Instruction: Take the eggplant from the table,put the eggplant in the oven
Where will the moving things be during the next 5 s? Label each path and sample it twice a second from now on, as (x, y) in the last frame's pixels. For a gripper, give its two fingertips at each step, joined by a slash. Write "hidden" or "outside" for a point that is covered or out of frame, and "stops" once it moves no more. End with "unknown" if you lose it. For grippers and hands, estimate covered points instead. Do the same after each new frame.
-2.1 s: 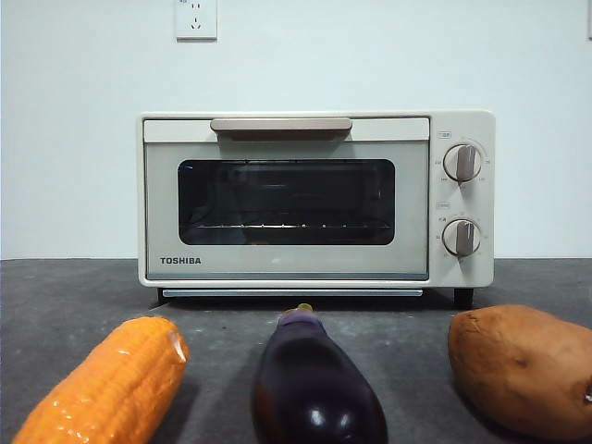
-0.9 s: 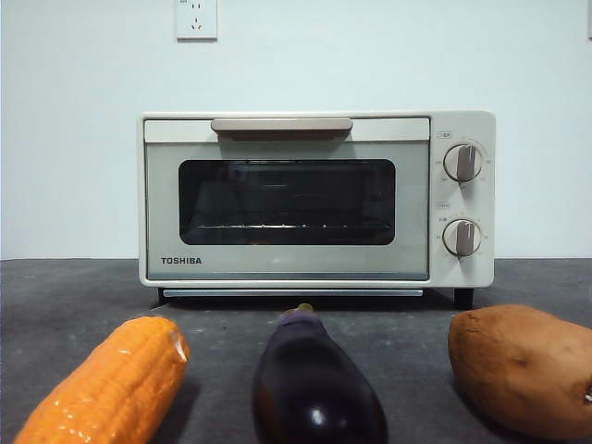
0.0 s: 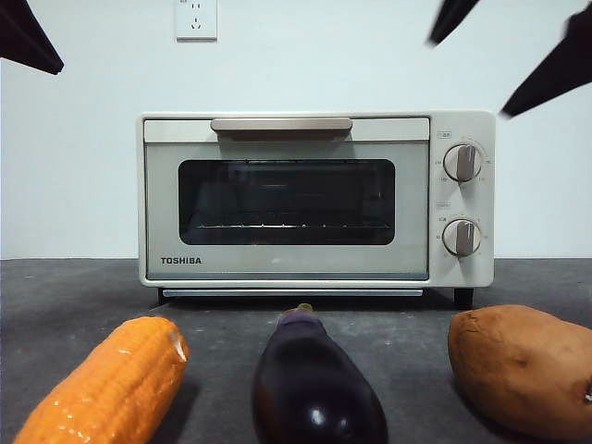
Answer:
purple eggplant: (316, 388) (316, 388) (317, 388) (344, 370) (421, 233) (490, 15) hidden hidden hidden (488, 17) (342, 130)
oven door with glass window: (287, 199) (287, 199) (287, 199) (287, 199) (287, 199) (287, 199) (286, 204) (282, 225) (278, 302) stops
left gripper: (58, 73)/(63, 66) (57, 74)/(62, 67) (57, 74)/(62, 67) (58, 76)/(63, 69) (94, 78)/(99, 71) (209, 83)/(214, 77) (261, 130)/(268, 127) (239, 163)/(248, 160) (239, 91)/(248, 87) (110, 99)/(117, 94) (0, 134)/(1, 130)
right gripper: (432, 43)/(505, 115) (296, 242)/(397, 253) (236, 369)/(346, 361) (262, 349)/(332, 341) (284, 305)/(352, 295) outside outside outside outside outside (292, 135)/(301, 125)

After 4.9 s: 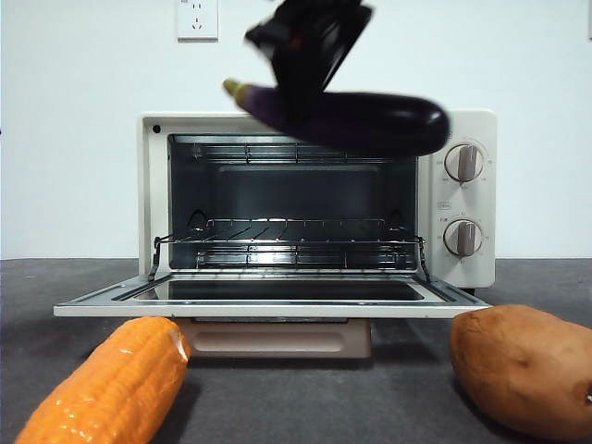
purple eggplant: (348, 121) (309, 183) (309, 208) (310, 210) (311, 211) (311, 211) (311, 211) (311, 211) (311, 203) (310, 198) (308, 202)
oven door with glass window: (278, 302) (278, 302) (278, 302) (278, 302) (278, 302) (278, 302) (278, 302) (278, 300) (280, 269) (285, 220) (287, 199)
left gripper: (0, 134)/(1, 130) (0, 134)/(1, 130) (0, 137)/(1, 133) (1, 149)/(4, 143) (25, 209)/(30, 202) (47, 301)/(54, 294) (68, 349)/(77, 342) (86, 358)/(94, 351) (100, 312)/(107, 305) (125, 196)/(129, 190) (140, 80)/(142, 74)
right gripper: (296, 125)/(304, 115) (275, 195)/(281, 184) (281, 216)/(286, 205) (275, 214)/(283, 201) (273, 181)/(281, 168) outside outside outside outside outside outside

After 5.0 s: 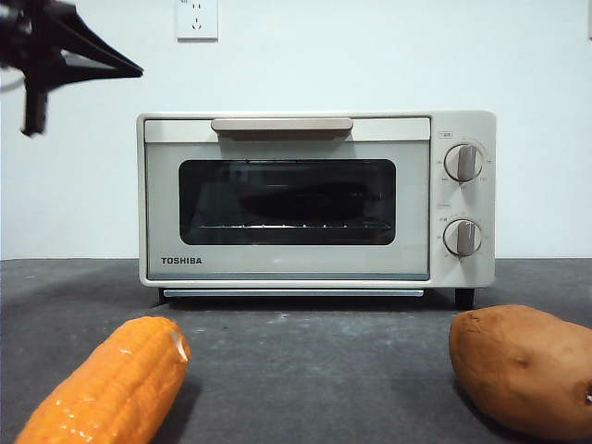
left gripper: (140, 76)/(142, 70) (88, 36)/(94, 29) (24, 117)/(29, 109) (14, 157)/(19, 148) (13, 156)/(18, 147) outside outside outside outside outside outside
right gripper: outside (509, 62)/(502, 55) (533, 107)/(527, 97) (539, 119)/(534, 110) (539, 119)/(534, 110) (539, 119)/(535, 110) (539, 119)/(535, 110) (539, 119)/(535, 110) (539, 119)/(535, 110) outside outside

